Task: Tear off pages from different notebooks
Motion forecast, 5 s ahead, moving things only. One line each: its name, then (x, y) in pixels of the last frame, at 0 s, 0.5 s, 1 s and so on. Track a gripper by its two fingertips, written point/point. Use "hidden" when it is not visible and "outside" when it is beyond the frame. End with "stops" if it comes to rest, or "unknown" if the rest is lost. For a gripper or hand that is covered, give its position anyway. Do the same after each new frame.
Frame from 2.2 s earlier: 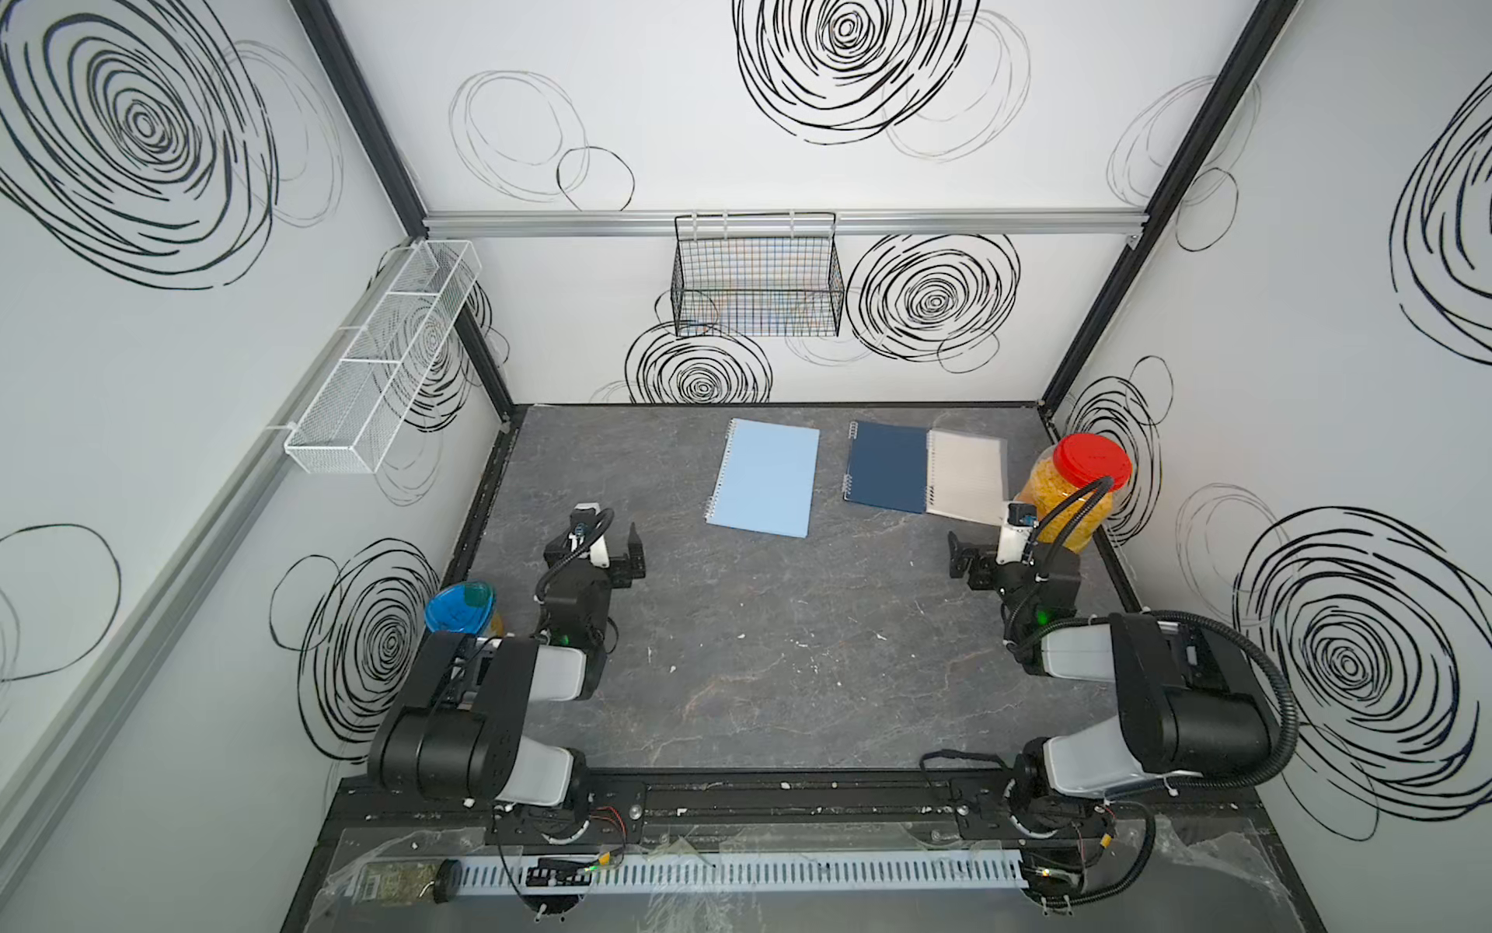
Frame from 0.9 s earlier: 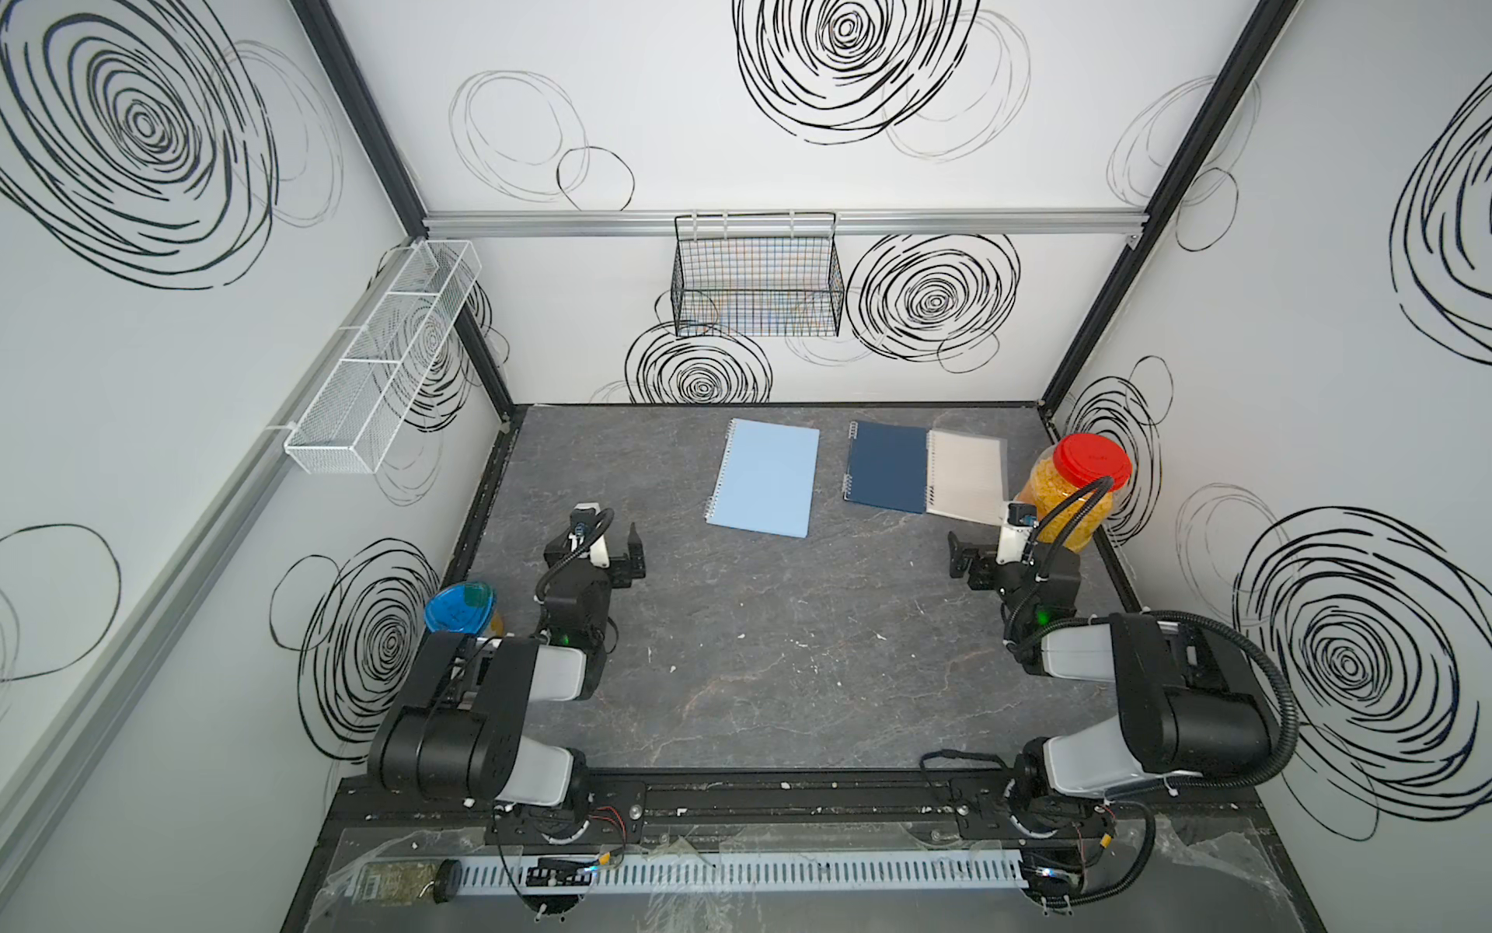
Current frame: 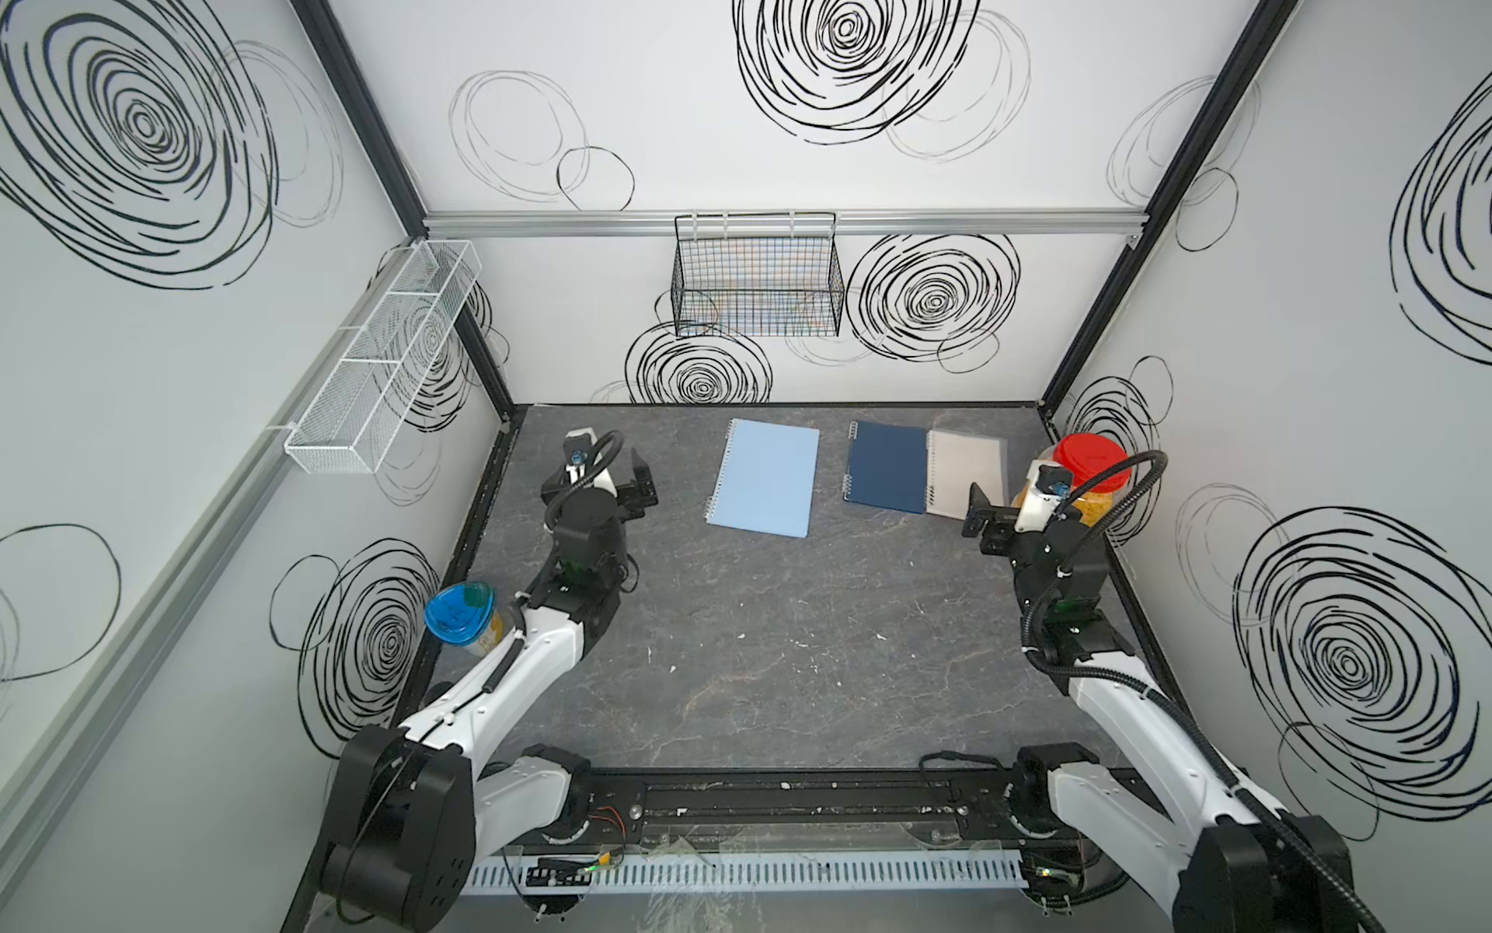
light blue spiral notebook: (765, 478) (765, 478) (765, 478) (763, 478) (760, 478) (761, 481) (767, 494) (774, 520) (781, 546) (788, 571) (798, 570)
robot's left gripper: (567, 466)/(631, 451) (643, 428)/(691, 424) (682, 456)/(714, 455) (694, 475)/(719, 474) (703, 484)/(725, 484) (708, 490)/(729, 490) (700, 495)/(724, 494) (719, 524)/(743, 524) (722, 544)/(745, 545) (732, 563)/(753, 565) (743, 558)/(764, 558)
robot's right gripper: (971, 487)/(1036, 493) (880, 473)/(918, 485) (817, 490)/(835, 503) (795, 492)/(807, 503) (790, 494)/(801, 504) (791, 495)/(797, 501) (801, 515)/(802, 515) (825, 593)/(833, 598) (809, 567)/(827, 578) (807, 558)/(827, 570) (804, 540)/(825, 551)

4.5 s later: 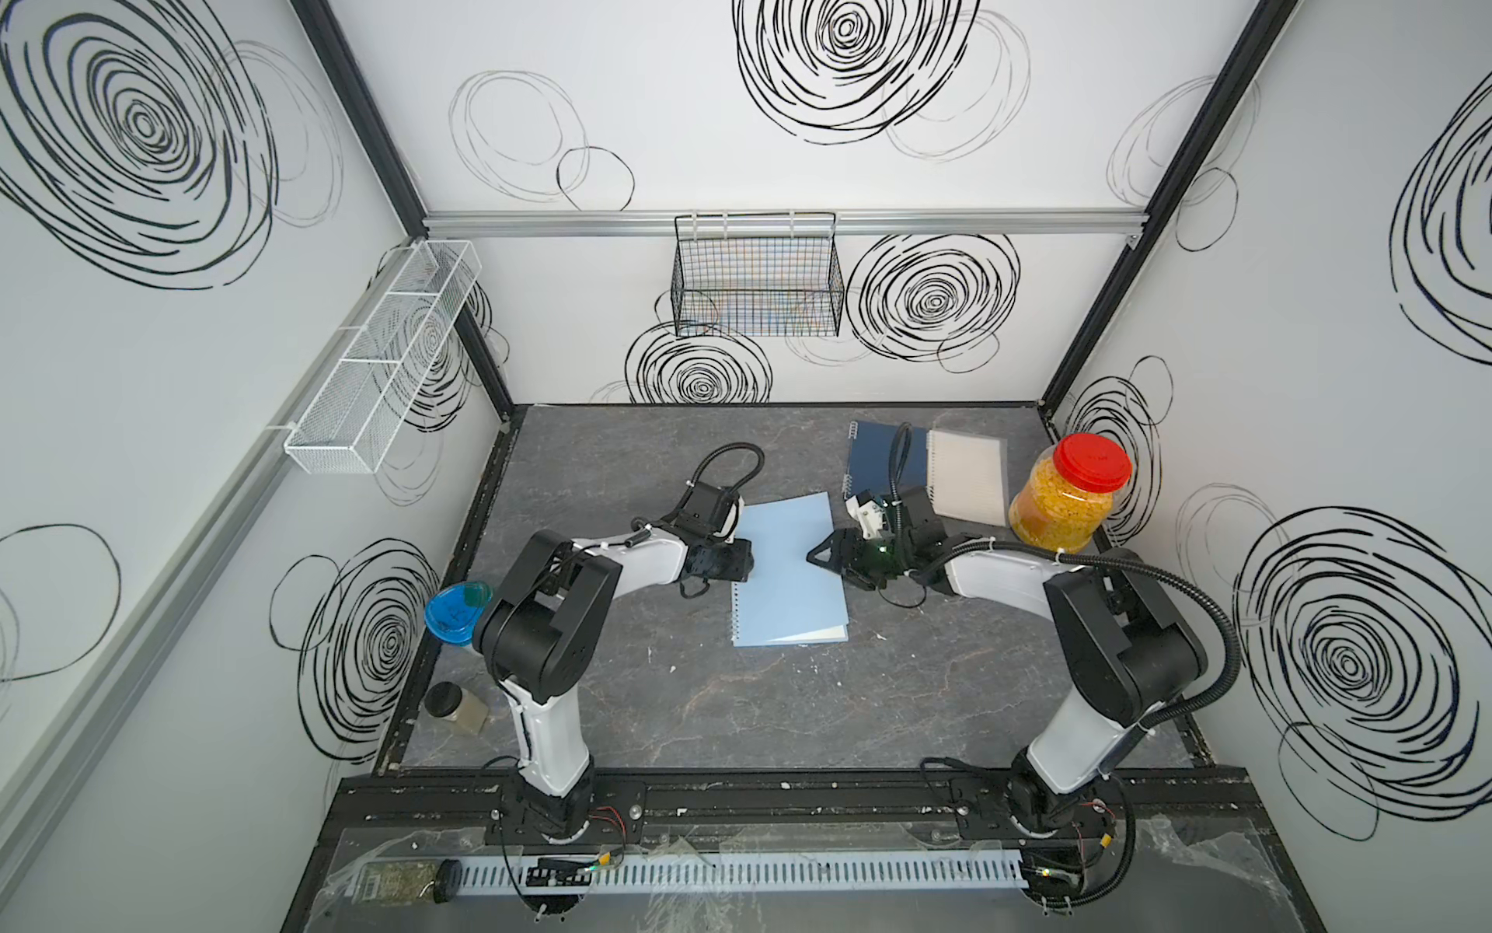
light blue spiral notebook: (788, 571) (798, 570) (803, 572) (800, 574) (794, 574) (786, 574) (764, 581) (753, 585) stops
robot's left gripper: (732, 563)/(753, 565) (743, 558)/(764, 558) (705, 516)/(725, 514) (701, 507)/(721, 506) (696, 506)/(717, 505) (693, 494)/(715, 494) (648, 455)/(677, 453) (679, 471)/(713, 470) (774, 535)/(808, 543) (811, 570)/(848, 587) (818, 598)/(854, 623)
robot's right gripper: (807, 558)/(827, 570) (804, 540)/(825, 551) (759, 529)/(779, 534) (726, 529)/(744, 532) (717, 529)/(733, 530) (707, 536)/(723, 536) (743, 518)/(763, 518) (811, 517)/(840, 522) (855, 551)/(886, 562) (881, 560)/(913, 573) (876, 580)/(906, 595)

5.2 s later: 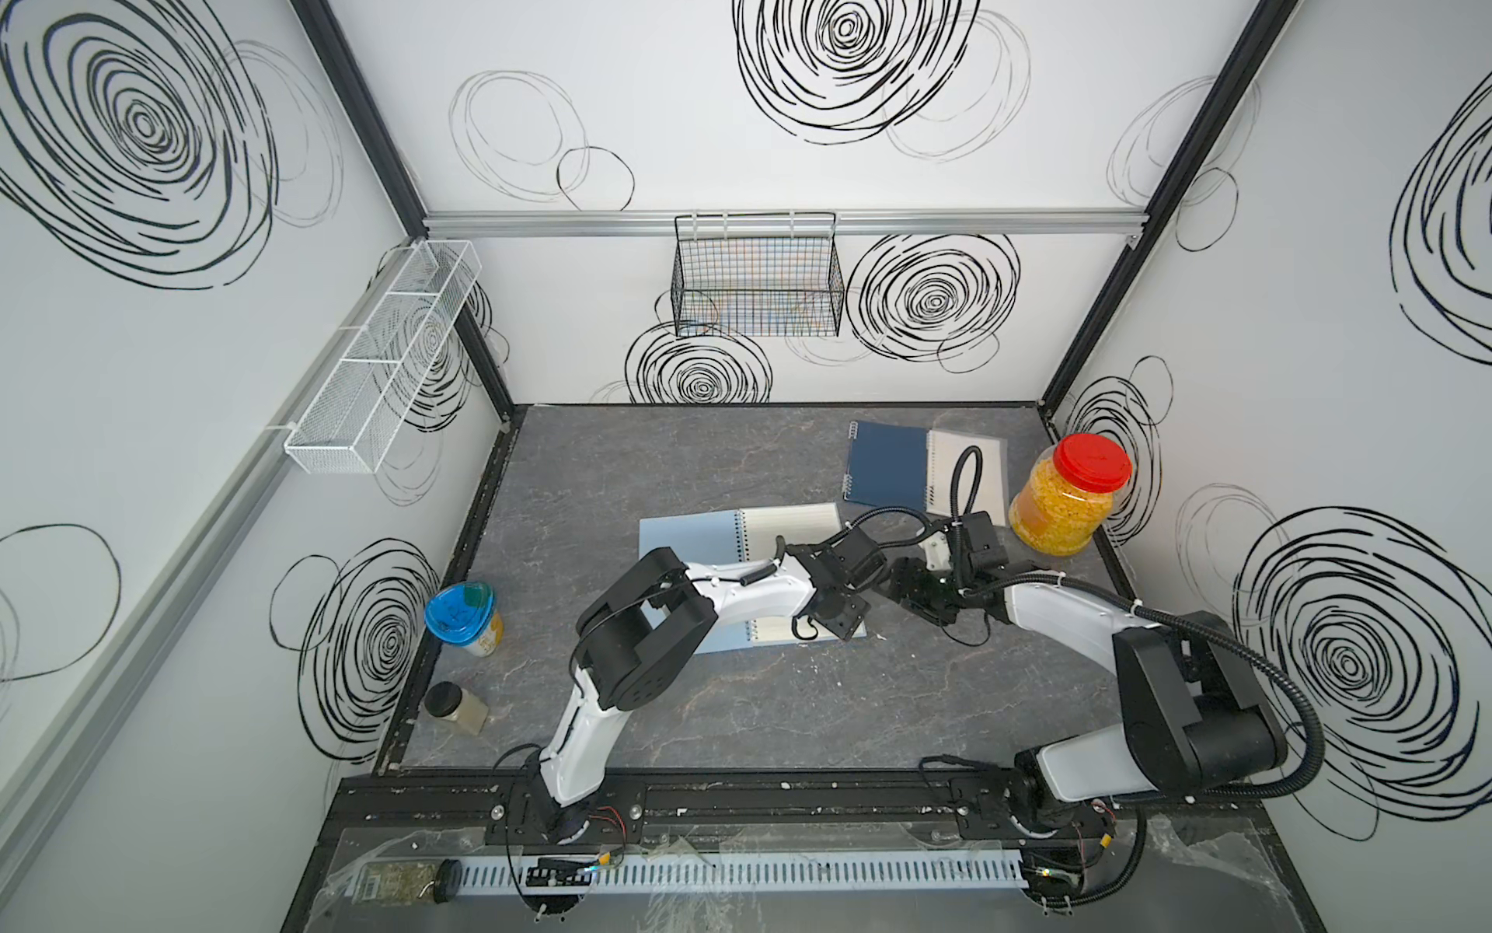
robot's left gripper: (816, 595)/(849, 619) (814, 589)/(825, 597) (819, 590)/(819, 590) (821, 589)/(821, 590) (821, 589)/(822, 590) (822, 590)/(823, 590) (822, 589)/(823, 590) (812, 577)/(833, 589) (744, 523)/(770, 529) (703, 516)/(729, 518) (700, 525)/(724, 526)
robot's right gripper: (873, 588)/(901, 604) (862, 580)/(887, 598) (845, 589)/(858, 599) (840, 588)/(851, 596) (839, 590)/(852, 599) (838, 592)/(850, 601) (843, 597)/(844, 598) (844, 600)/(845, 601) (838, 599)/(842, 602) (821, 577)/(836, 591) (810, 561)/(828, 577)

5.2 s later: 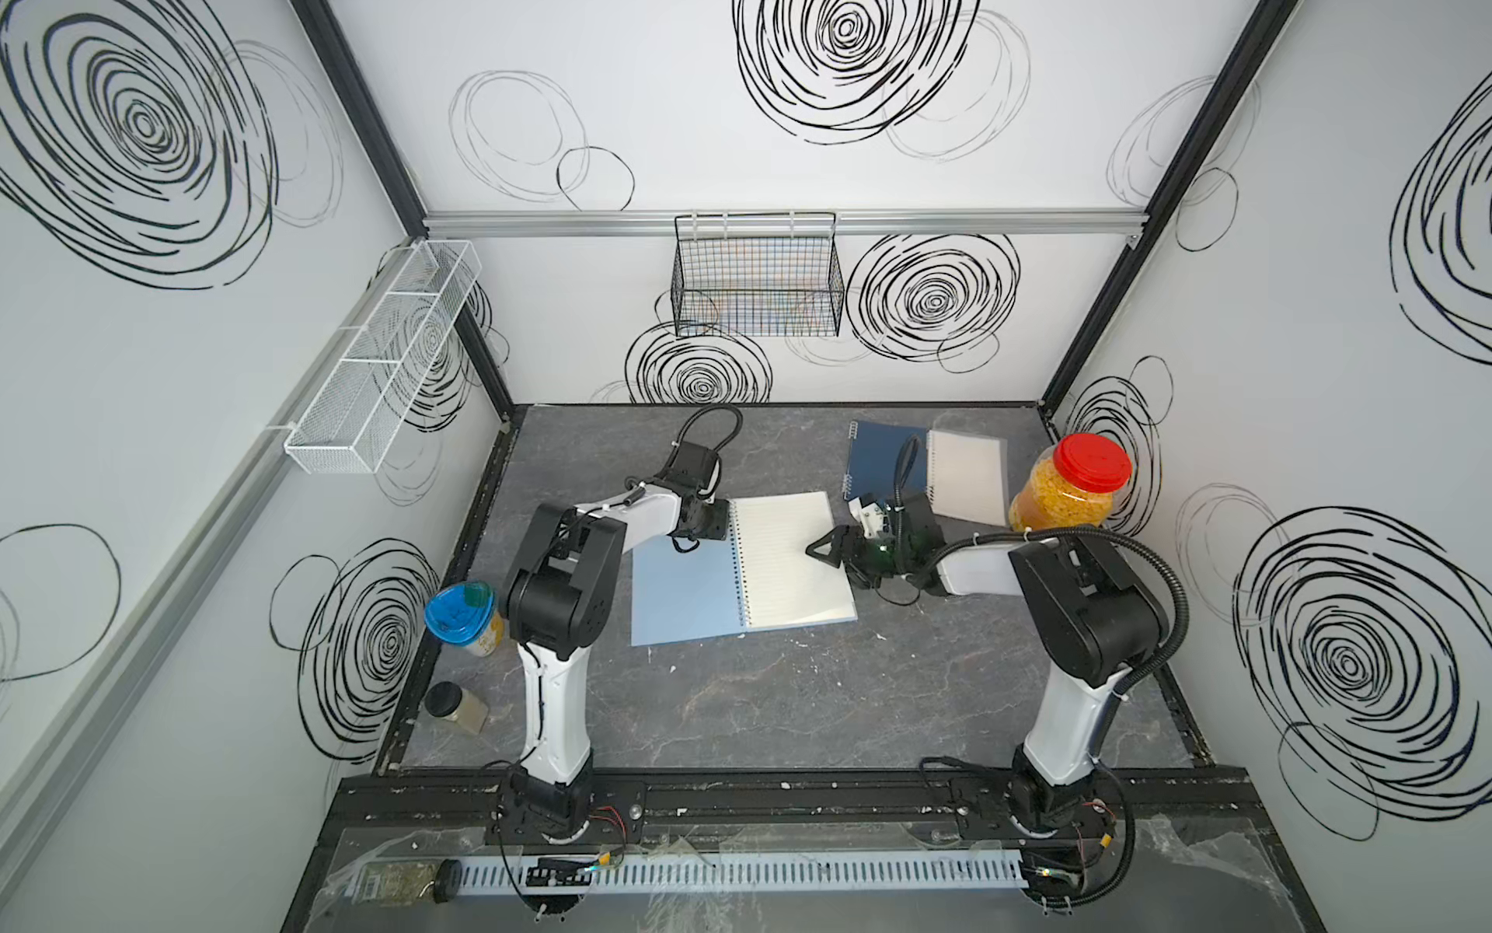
cream notebook page: (793, 560) (793, 558) (793, 557) (793, 557) (793, 555) (793, 555) (793, 555) (793, 555) (793, 553) (756, 555) (767, 555)
robot's right gripper: (806, 552)/(823, 567) (796, 514)/(816, 525) (793, 488)/(812, 497) (780, 494)/(797, 499) (780, 506)/(798, 507) (780, 505)/(797, 504) (781, 501)/(784, 500) (776, 501)/(778, 500) (774, 498)/(775, 498) (724, 580)/(725, 579) (731, 540)/(732, 539)

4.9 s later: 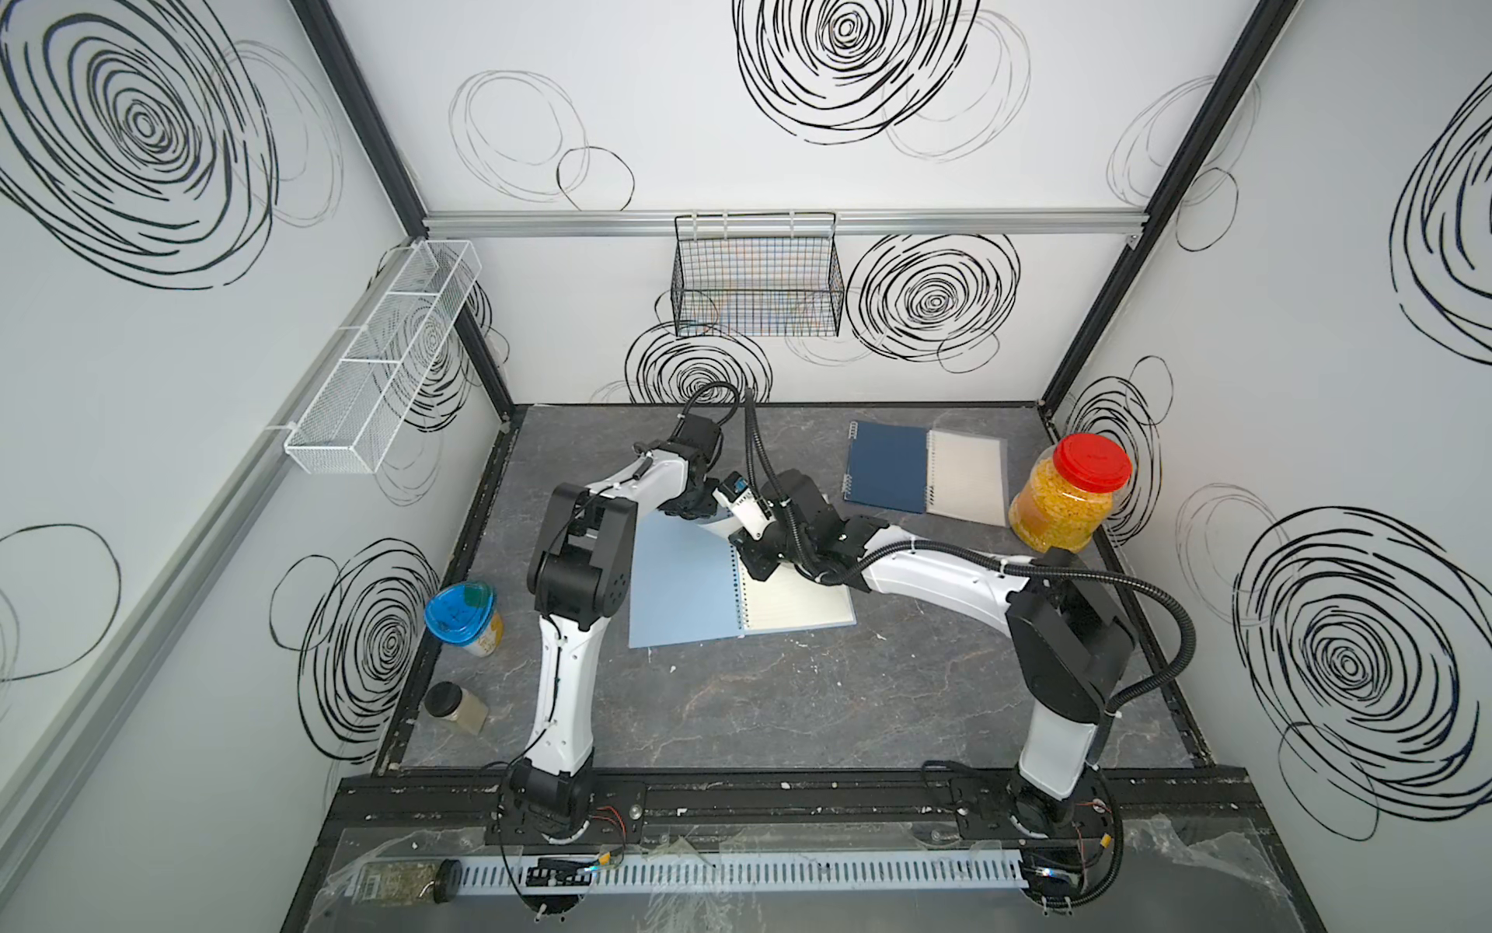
cream notebook page: (767, 555) (767, 555) (755, 555) (748, 557) (745, 556) (742, 555) (748, 553) (760, 549) (772, 546) (807, 506) (795, 466)
robot's left gripper: (682, 507)/(700, 509) (688, 486)/(710, 488) (734, 490)/(755, 495) (756, 510)/(776, 516) (752, 521)/(771, 526) (753, 521)/(771, 525) (751, 518)/(770, 522) (752, 516)/(770, 520) (741, 468)/(764, 472) (667, 443)/(693, 441) (707, 428)/(730, 439)
robot's right gripper: (731, 540)/(732, 539) (727, 542)/(728, 541) (718, 564)/(719, 563) (717, 574)/(718, 572) (715, 573)/(717, 572) (714, 563)/(715, 561) (683, 604)/(683, 601) (710, 559)/(711, 556) (769, 493)/(771, 491) (802, 464)/(803, 463) (799, 426)/(800, 425)

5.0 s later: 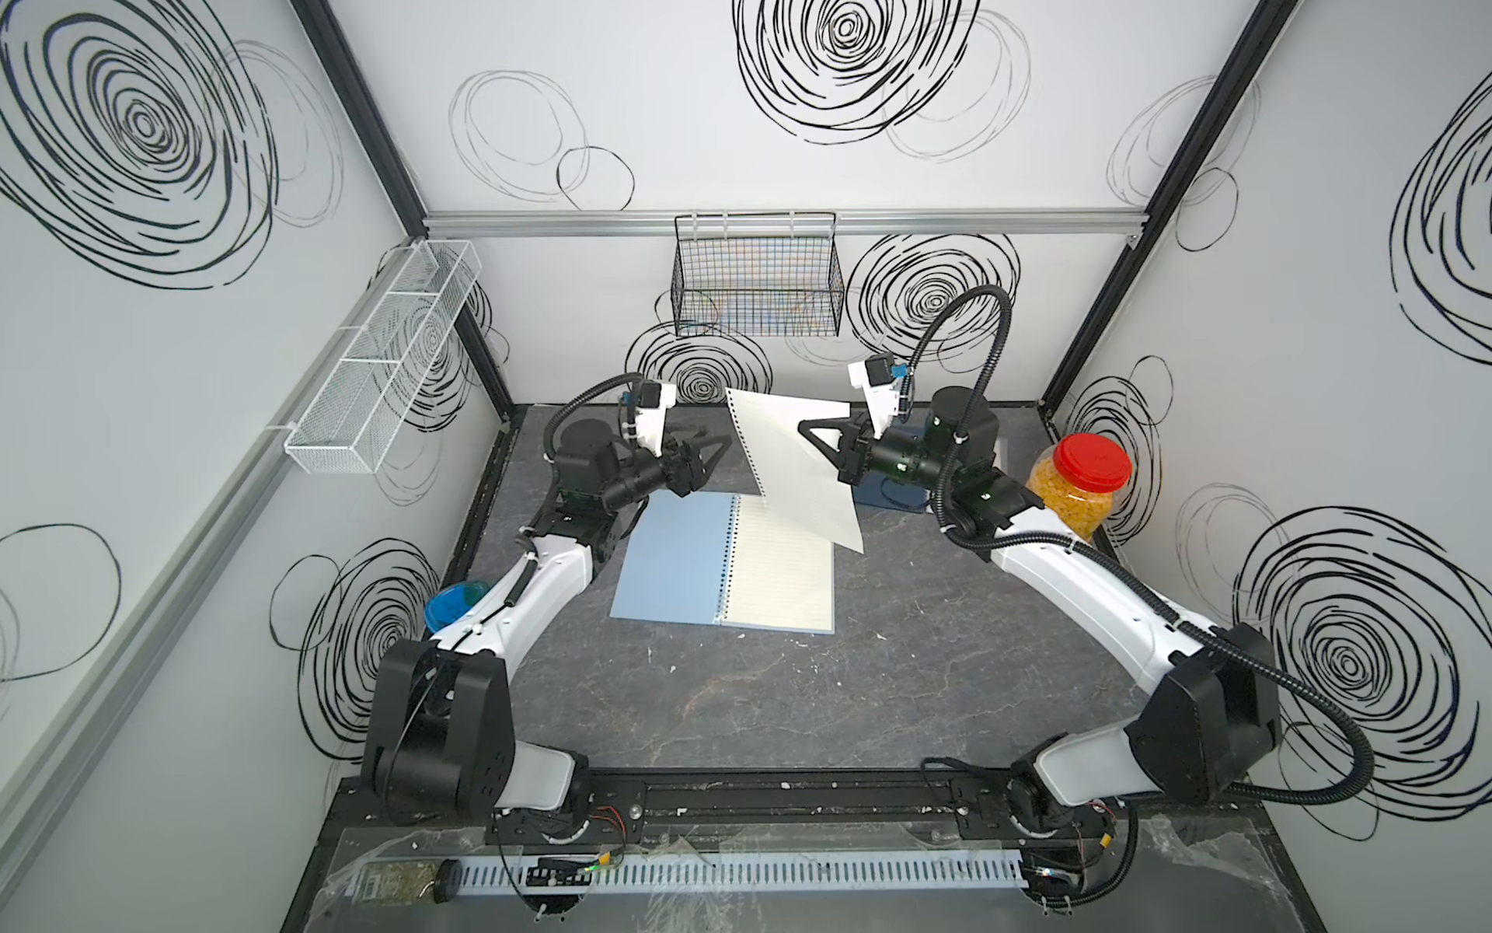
cream notebook page: (795, 466) (793, 464) (809, 462) (814, 460) (809, 460) (748, 462) (674, 466) (642, 460) (610, 454) stops
robot's left gripper: (707, 428)/(730, 439) (747, 427)/(766, 447) (780, 448)/(791, 467) (784, 456)/(788, 462) (781, 455)/(781, 455) (726, 451)/(727, 451) (663, 462)/(664, 462) (610, 452)/(611, 452) (576, 446)/(576, 446) (576, 459)/(579, 455) (570, 463)/(580, 450)
robot's right gripper: (799, 426)/(800, 425) (808, 416)/(809, 415) (832, 401)/(833, 401) (837, 403)/(837, 402) (835, 405)/(838, 404) (839, 416)/(858, 413) (851, 420)/(871, 419) (854, 434)/(874, 433) (823, 459)/(847, 454) (742, 515)/(771, 503) (728, 542)/(757, 530)

